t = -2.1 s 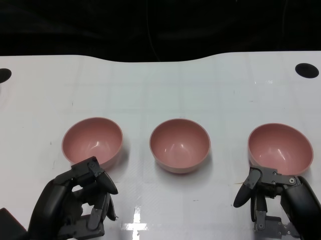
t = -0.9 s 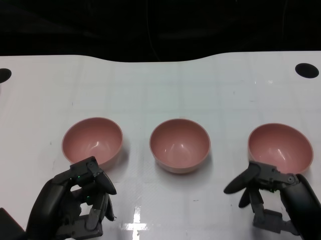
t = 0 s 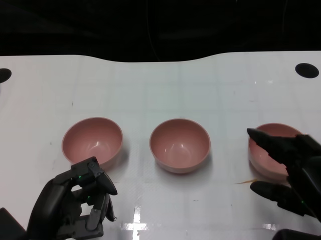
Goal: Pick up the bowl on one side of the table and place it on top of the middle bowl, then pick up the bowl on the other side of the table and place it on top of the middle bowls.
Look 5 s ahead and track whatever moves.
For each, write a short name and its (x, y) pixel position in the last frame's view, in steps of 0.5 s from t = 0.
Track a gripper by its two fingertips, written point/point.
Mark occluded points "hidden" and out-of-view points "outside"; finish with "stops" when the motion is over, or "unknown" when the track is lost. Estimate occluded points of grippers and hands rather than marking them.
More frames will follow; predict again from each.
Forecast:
pink bowl: (280, 151) (277, 143) (273, 134) (270, 125) (222, 93) (189, 107) (175, 134) (175, 138) (173, 134) stops
pink bowl: (180, 146) (180, 146) (180, 146) (180, 146) (180, 146) (180, 146) (180, 146) (176, 142) (174, 139) stops
left gripper: (108, 194)/(116, 194) (110, 194)/(119, 194) (112, 194)/(121, 195) (114, 194)/(124, 195) (114, 194)/(123, 194) (115, 194)/(124, 194) (116, 194)/(126, 194) (119, 194)/(128, 195) (119, 194)/(128, 195) (117, 194)/(127, 195) (114, 193)/(124, 189)
right gripper: (251, 186)/(248, 130) (251, 174)/(249, 130) (252, 162)/(250, 129) (252, 150)/(252, 128) (212, 128)/(211, 104) (189, 143)/(182, 120) (177, 164)/(167, 145) (176, 175)/(163, 151) (182, 174)/(166, 140) (194, 178)/(179, 135) (217, 196)/(202, 158)

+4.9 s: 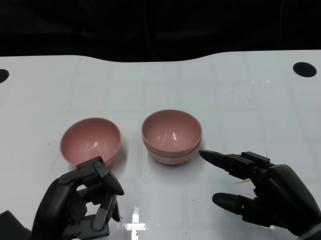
pink bowl: (92, 144) (92, 144) (92, 144) (92, 144) (92, 144) (92, 144) (92, 144) (92, 144) (93, 137) (104, 116) (129, 118)
left gripper: (114, 194)/(123, 194) (115, 187)/(126, 167) (115, 182)/(121, 145) (115, 177)/(115, 124) (113, 174)/(111, 108) (107, 180)/(109, 115) (100, 178)/(110, 129) (96, 176)/(108, 143) (102, 166)/(110, 143) (112, 147)/(120, 122) (130, 148)/(142, 126)
right gripper: (213, 198)/(200, 152) (236, 187)/(212, 179) (242, 187)/(218, 184) (247, 187)/(224, 189) (251, 187)/(229, 194) (253, 187)/(230, 196) (253, 188)/(231, 200) (253, 188)/(231, 201) (252, 188)/(230, 201) (251, 189)/(229, 202) (249, 189)/(227, 203)

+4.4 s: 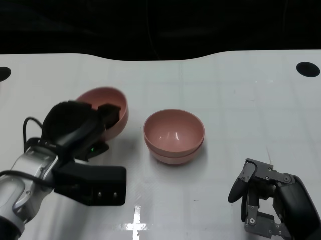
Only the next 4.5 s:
pink bowl: (99, 116) (124, 117) (148, 119) (173, 121) (174, 127) stops
left gripper: (108, 146)/(116, 121) (126, 148)/(138, 126) (144, 150)/(159, 130) (161, 151)/(181, 134) (168, 157)/(199, 121) (160, 160)/(187, 101) (144, 170)/(155, 108) (130, 180)/(136, 142) (116, 189)/(128, 181) (111, 197)/(123, 197)
right gripper: (251, 188)/(229, 202) (249, 189)/(227, 202) (247, 190)/(225, 203) (245, 190)/(223, 204) (245, 190)/(223, 203) (247, 188)/(225, 202) (246, 190)/(224, 204) (246, 190)/(224, 204) (252, 190)/(230, 204) (253, 190)/(231, 205)

